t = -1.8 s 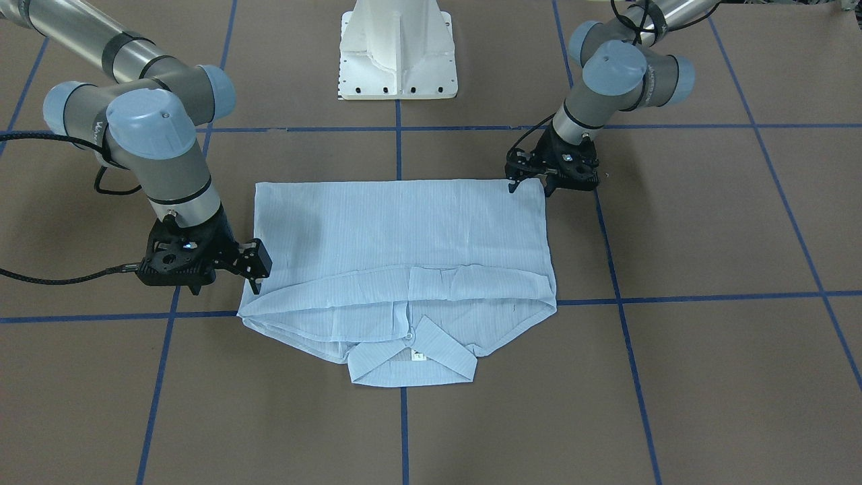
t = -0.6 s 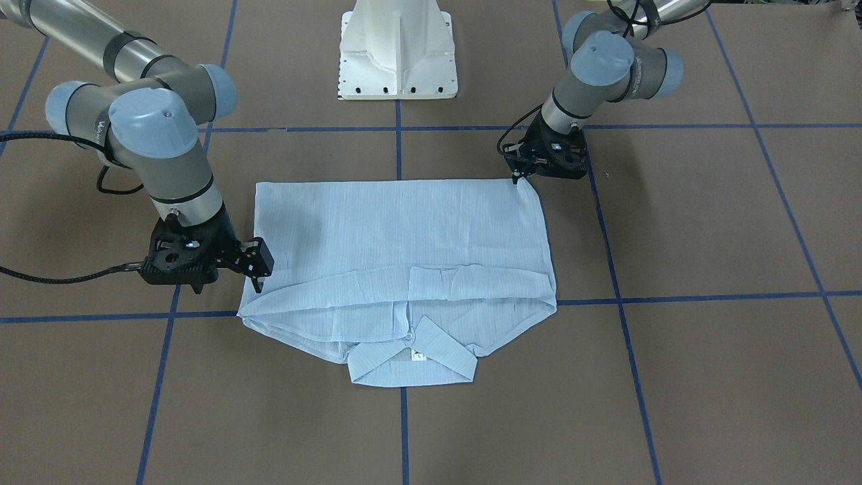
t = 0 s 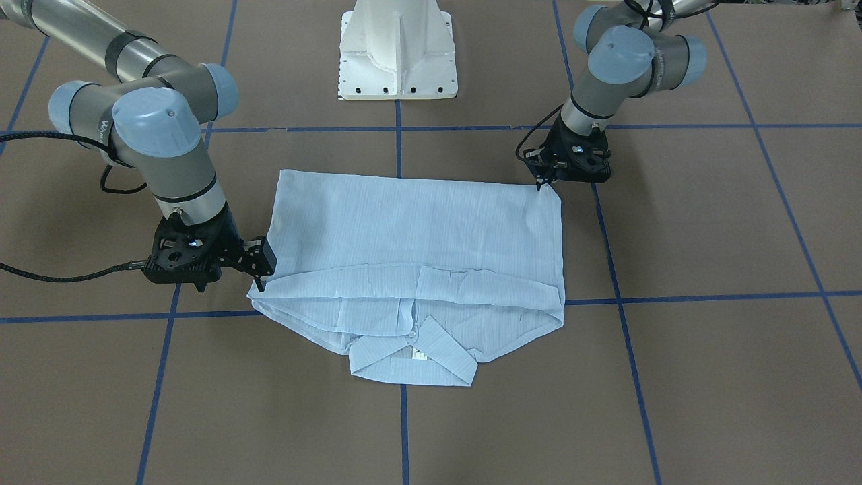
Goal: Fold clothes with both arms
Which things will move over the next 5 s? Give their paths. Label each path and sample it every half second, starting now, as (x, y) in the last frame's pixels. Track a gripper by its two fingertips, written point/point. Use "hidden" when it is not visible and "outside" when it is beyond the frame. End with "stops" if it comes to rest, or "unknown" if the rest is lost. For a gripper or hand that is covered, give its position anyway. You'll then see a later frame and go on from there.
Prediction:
light blue collared shirt: (412, 271) (441, 291) (469, 312) (486, 324) (488, 326) (490, 327) (490, 327) (490, 327) (490, 327) (477, 324) (421, 312)
robot's left gripper: (541, 190)/(541, 190) (600, 244)/(599, 244) (633, 343)/(632, 343) (642, 399)/(633, 397) (672, 366)/(627, 355) (673, 355)/(622, 344) (674, 353)/(623, 343) (674, 353)/(623, 343) (673, 353)/(621, 342) (670, 352)/(619, 341) (659, 344)/(608, 332)
robot's right gripper: (261, 288)/(206, 289) (264, 287)/(209, 288) (273, 282)/(218, 284) (283, 280)/(228, 282) (344, 295)/(294, 289) (382, 300)/(339, 286) (384, 310)/(348, 298) (384, 317)/(352, 307) (371, 314)/(367, 313) (356, 300)/(355, 300) (301, 260)/(300, 260)

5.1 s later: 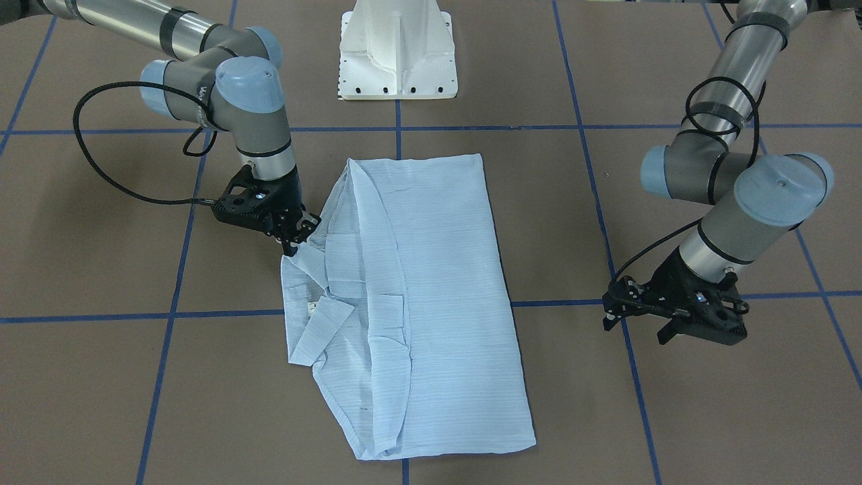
light blue collared shirt: (411, 310) (404, 307) (398, 305) (391, 302) stops
robot's right gripper: (293, 255)/(293, 255) (276, 242)/(276, 242) (283, 238)/(263, 235) (330, 220)/(281, 218) (366, 178)/(321, 188) (368, 171)/(332, 189) (358, 177)/(333, 193) (362, 178)/(341, 192) (360, 180)/(344, 190) (338, 189)/(336, 190) (337, 180)/(336, 180)

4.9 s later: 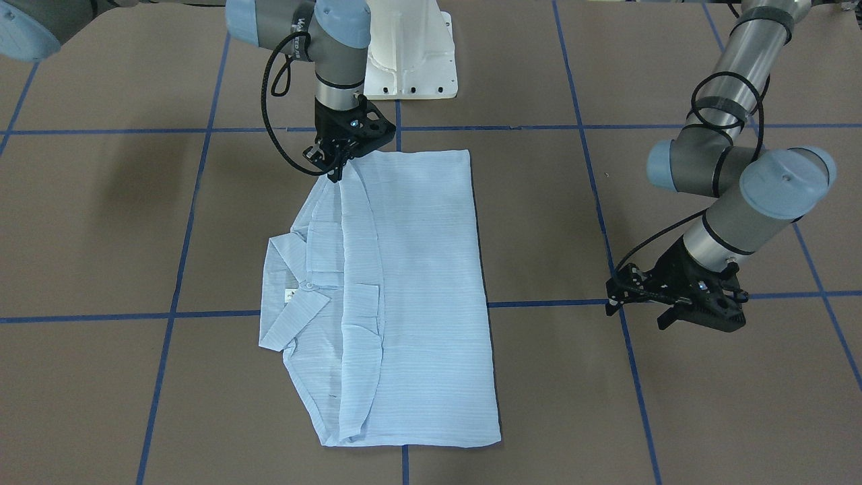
robot's left gripper: (656, 326)/(609, 312) (656, 325)/(608, 312) (657, 325)/(609, 312) (657, 325)/(609, 312) (656, 325)/(608, 312) (656, 326)/(608, 312) (656, 325)/(608, 312) (650, 322)/(602, 307) (626, 287)/(581, 269) (583, 251)/(540, 236) (577, 238)/(535, 227)
robot's right gripper: (334, 180)/(334, 181) (366, 177)/(352, 184) (365, 175)/(354, 181) (358, 178)/(355, 180) (333, 176)/(333, 176) (309, 173)/(308, 173) (327, 175)/(302, 180) (324, 191)/(273, 198) (312, 186)/(259, 191) (306, 182)/(253, 186) (305, 183)/(253, 186)

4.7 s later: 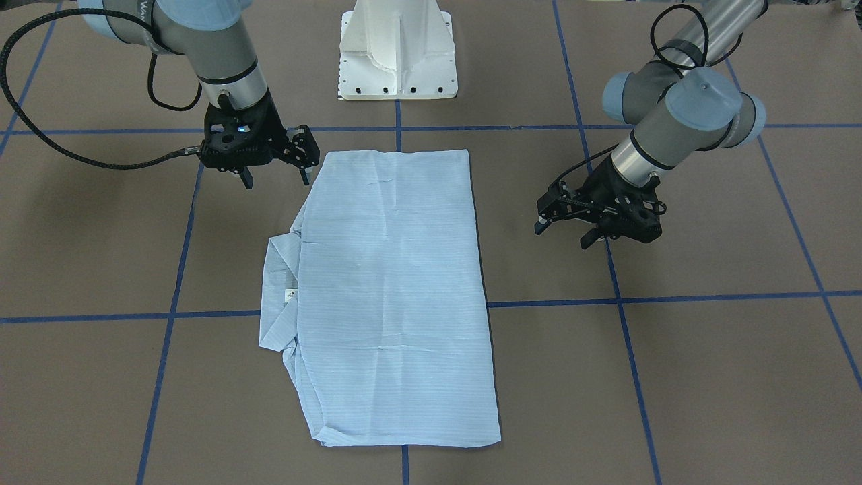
robot's left gripper: (580, 246)/(538, 233) (571, 232)/(529, 222) (539, 211)/(498, 206) (494, 189)/(454, 184) (481, 176)/(444, 171) (470, 165)/(444, 161) (468, 162)/(444, 159) (456, 161)/(456, 161) (453, 158)/(452, 158) stops
robot's right gripper: (306, 182)/(253, 186) (305, 183)/(253, 186) (306, 183)/(254, 185) (306, 182)/(254, 185) (306, 182)/(254, 185) (306, 183)/(254, 185) (306, 183)/(254, 185) (301, 185)/(250, 186) (302, 180)/(257, 174) (330, 164)/(296, 147) (344, 166)/(318, 147)

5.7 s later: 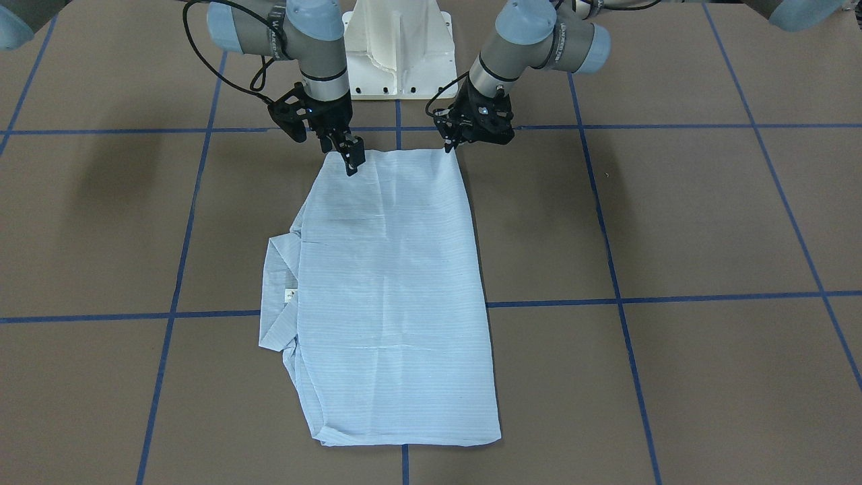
light blue collared shirt: (389, 300) (389, 300) (389, 300) (389, 300) (389, 298) (387, 285) (380, 240) (377, 227) (377, 248) (377, 262) (376, 269)
robot's left gripper: (448, 152)/(448, 152) (448, 152)/(448, 152) (449, 152)/(448, 152) (449, 152)/(449, 152) (447, 150)/(447, 150) (443, 138)/(442, 138) (437, 99)/(436, 98) (442, 84)/(441, 83) (446, 154)/(445, 154) (446, 231)/(445, 231) (443, 292)/(443, 292)
robot's right gripper: (351, 174)/(328, 153) (354, 171)/(331, 151) (358, 174)/(339, 157) (356, 170)/(350, 165) (354, 163)/(353, 163) (353, 145)/(352, 145) (352, 94)/(352, 94) (340, 93)/(340, 92) (339, 156)/(338, 156) (331, 232)/(330, 232) (331, 308)/(331, 308)

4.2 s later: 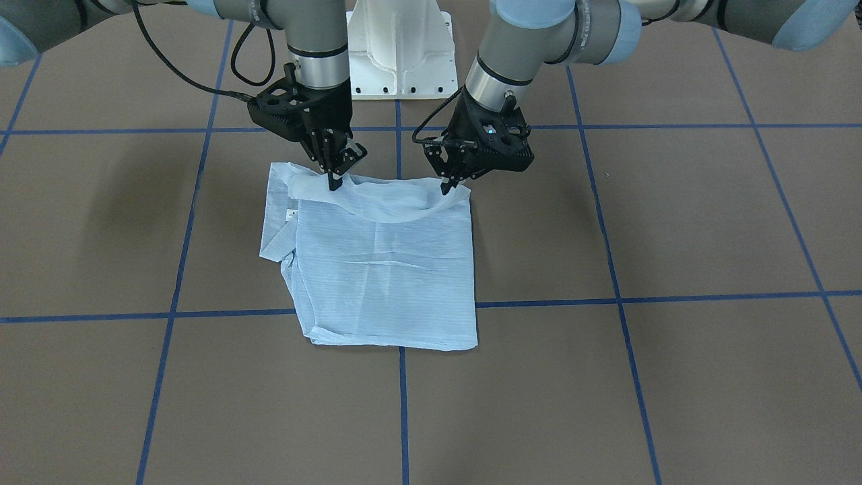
light blue collared shirt: (377, 259) (377, 266) (376, 273) (376, 279) stops
robot's left gripper: (446, 192)/(446, 192) (443, 265)/(442, 265) (448, 307)/(448, 307) (466, 326)/(464, 326) (485, 313)/(439, 311) (494, 305)/(445, 299) (507, 288)/(459, 280) (505, 282)/(457, 272) (503, 276)/(455, 264) stops
robot's right gripper: (335, 187)/(334, 187) (334, 275)/(333, 275) (326, 326)/(325, 325) (327, 333)/(325, 332) (345, 338)/(304, 324) (330, 327)/(280, 316) (333, 260)/(284, 253) (323, 231)/(276, 225) (327, 219)/(281, 215) (317, 219)/(271, 214) (316, 218)/(271, 213)

